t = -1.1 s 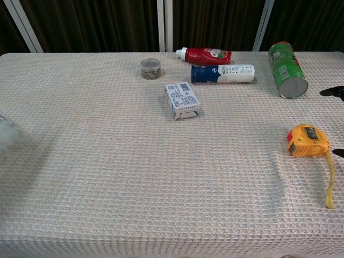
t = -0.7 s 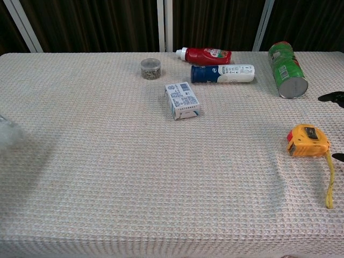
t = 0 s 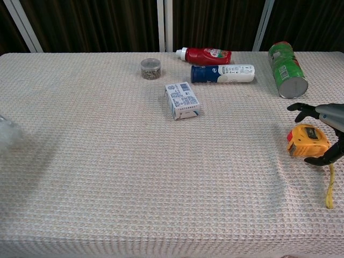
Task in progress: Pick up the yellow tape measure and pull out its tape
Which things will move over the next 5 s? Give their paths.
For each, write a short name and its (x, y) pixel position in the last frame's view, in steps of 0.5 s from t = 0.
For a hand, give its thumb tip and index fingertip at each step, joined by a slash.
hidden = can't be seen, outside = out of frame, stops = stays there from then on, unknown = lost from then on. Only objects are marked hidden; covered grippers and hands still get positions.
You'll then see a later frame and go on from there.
yellow tape measure: (309, 141) (309, 142) (309, 137) (286, 115) (212, 88) (163, 70) (151, 48) (150, 49) (150, 51) stops
left hand: outside outside outside outside (9, 85)/(0, 35) (43, 49)/(25, 2) (116, 26)/(105, 0) (144, 32)/(137, 10) (145, 34)/(140, 19) (143, 34)/(138, 22) (141, 33)/(134, 21)
right hand: (305, 160)/(288, 109) (304, 158)/(289, 117) (303, 151)/(294, 122) (278, 129)/(273, 100) (203, 100)/(207, 69) (152, 75)/(167, 51) (138, 47)/(160, 31) (137, 48)/(159, 32) (137, 50)/(158, 34) (135, 51)/(157, 35) (134, 51)/(156, 35)

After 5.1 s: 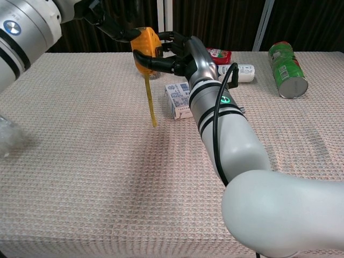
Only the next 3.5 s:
yellow tape measure: (147, 51) (142, 51) (143, 50) (145, 52) (160, 60) (176, 67) (183, 71) (191, 77)
left hand: (140, 32)/(133, 20) (135, 24)/(132, 12) (132, 16)/(132, 8) (120, 3)/(123, 0) outside outside outside outside
right hand: (134, 52)/(155, 35) (130, 53)/(152, 36) (131, 52)/(153, 34) (133, 55)/(154, 37) (151, 66)/(169, 48) (168, 76)/(185, 57) (175, 81)/(190, 60) (183, 87)/(196, 63)

